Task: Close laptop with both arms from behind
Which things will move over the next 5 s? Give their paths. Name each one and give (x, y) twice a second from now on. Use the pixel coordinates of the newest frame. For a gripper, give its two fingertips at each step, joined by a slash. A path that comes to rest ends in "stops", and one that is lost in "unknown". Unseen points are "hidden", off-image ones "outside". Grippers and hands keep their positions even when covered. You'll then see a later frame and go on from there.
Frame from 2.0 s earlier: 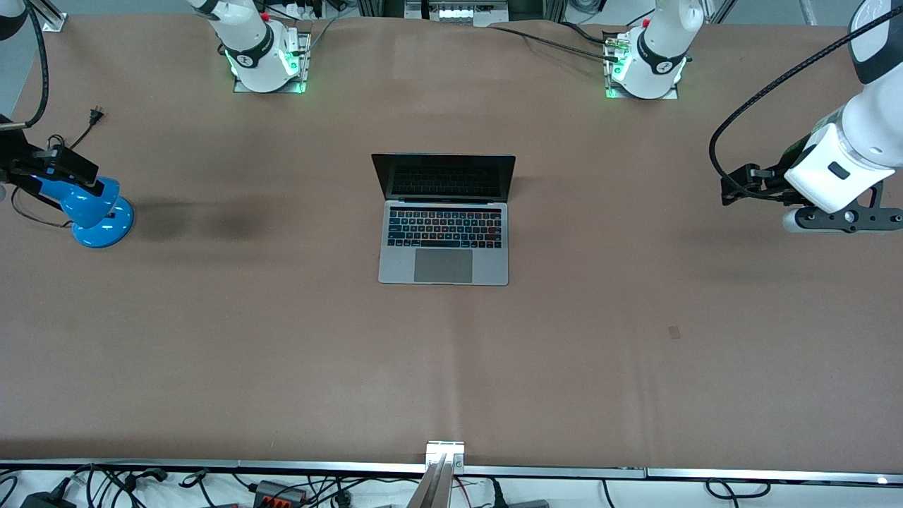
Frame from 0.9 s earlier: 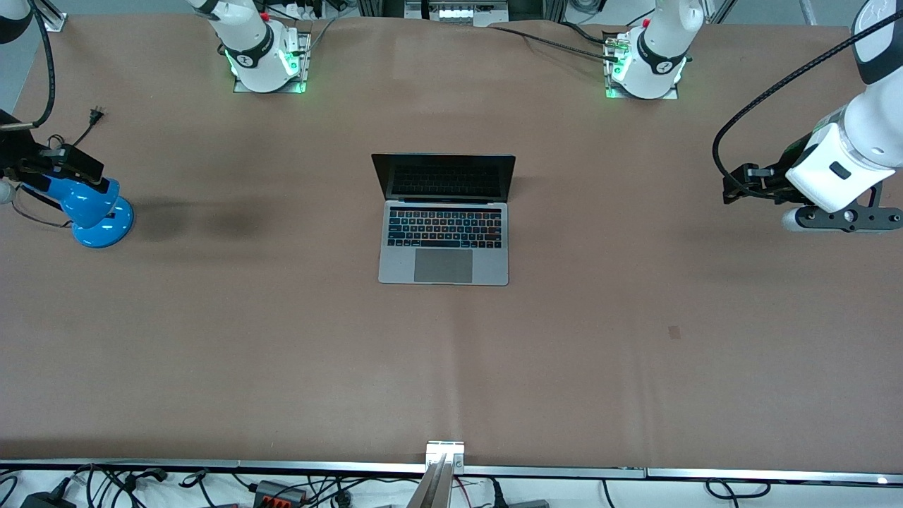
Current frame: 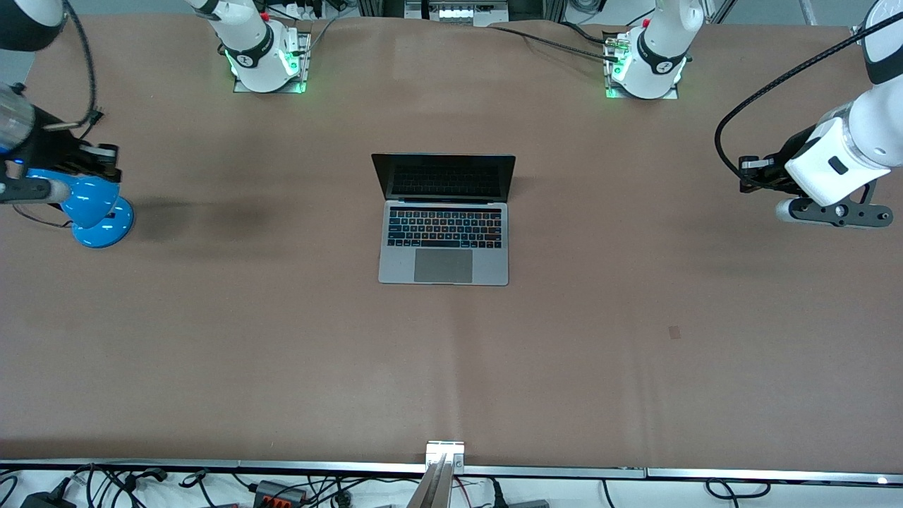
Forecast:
silver laptop: (444, 219) (444, 219) (444, 219) (444, 219) (444, 219) (444, 220) (444, 225) (444, 229) (444, 237) stops
robot's left gripper: (742, 187)/(742, 187) (670, 179)/(670, 179) (589, 167)/(589, 167) (544, 151)/(544, 152) (521, 145)/(521, 145) (510, 148)/(510, 148) (498, 157)/(499, 157) (491, 167)/(492, 168) (489, 186)/(489, 186) (491, 201)/(491, 201) (494, 218)/(494, 218)
robot's right gripper: (117, 178)/(118, 178) (215, 180)/(215, 180) (298, 161)/(298, 161) (351, 140)/(351, 140) (377, 137)/(378, 137) (386, 153)/(387, 153) (388, 161)/(388, 161) (391, 173)/(392, 173) (392, 187)/(393, 187) (391, 207)/(391, 207) (393, 223)/(393, 222)

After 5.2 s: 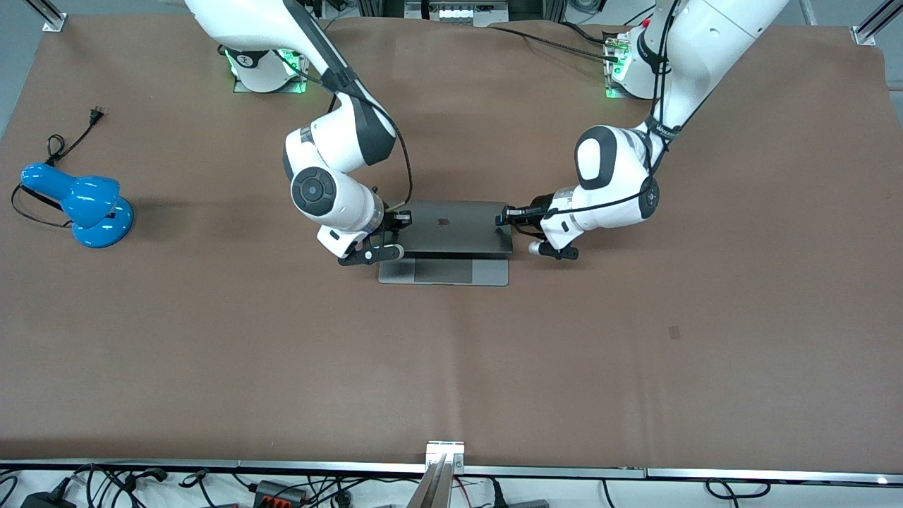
robot's left gripper: (495, 222)/(495, 222) (492, 233)/(492, 233) (493, 240)/(493, 240) (494, 242)/(495, 242) (495, 245)/(495, 245) (496, 249)/(496, 249) (550, 241)/(550, 241) (652, 219)/(652, 220) (717, 199)/(729, 201) (712, 208)/(759, 208) (711, 192)/(763, 192)
robot's right gripper: (394, 229)/(395, 229) (396, 241)/(396, 241) (395, 250)/(395, 250) (395, 251)/(396, 251) (395, 254)/(395, 254) (371, 266)/(371, 266) (327, 268)/(327, 268) (245, 261)/(277, 263) (162, 253)/(213, 259) (54, 251)/(108, 258) (38, 234)/(95, 238)

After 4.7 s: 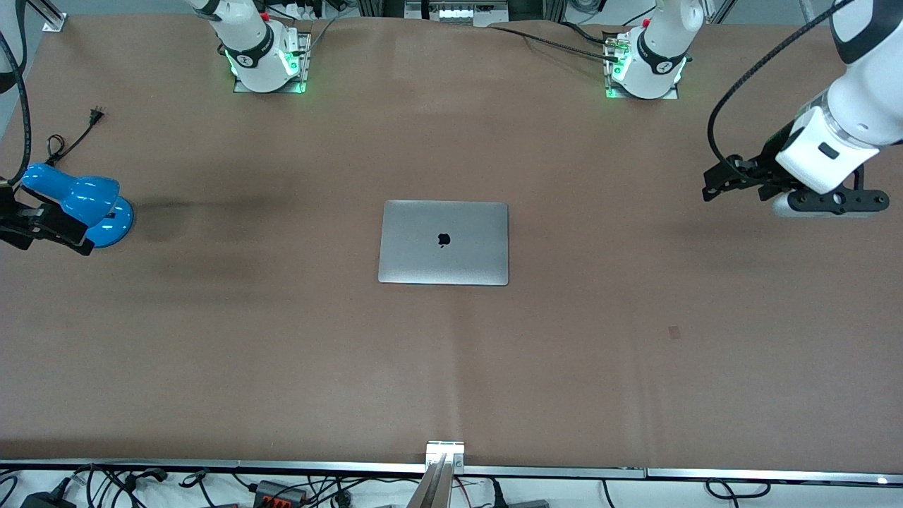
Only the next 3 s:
robot's right gripper: (33, 245)/(90, 250) (40, 220)/(97, 224) (57, 197)/(111, 200) (64, 192)/(119, 193) (68, 188)/(121, 190) (61, 186)/(115, 189) (63, 182)/(117, 184)

